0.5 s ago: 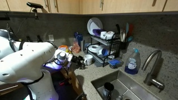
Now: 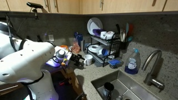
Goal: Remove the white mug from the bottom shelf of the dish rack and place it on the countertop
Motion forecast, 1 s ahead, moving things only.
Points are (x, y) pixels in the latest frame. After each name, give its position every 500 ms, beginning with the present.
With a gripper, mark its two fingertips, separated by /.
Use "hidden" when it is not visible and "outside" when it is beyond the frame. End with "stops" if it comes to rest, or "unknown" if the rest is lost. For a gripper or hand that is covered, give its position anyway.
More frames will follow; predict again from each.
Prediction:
gripper: (83, 65)/(84, 59) (81, 63)/(83, 57) (79, 60)/(80, 54)

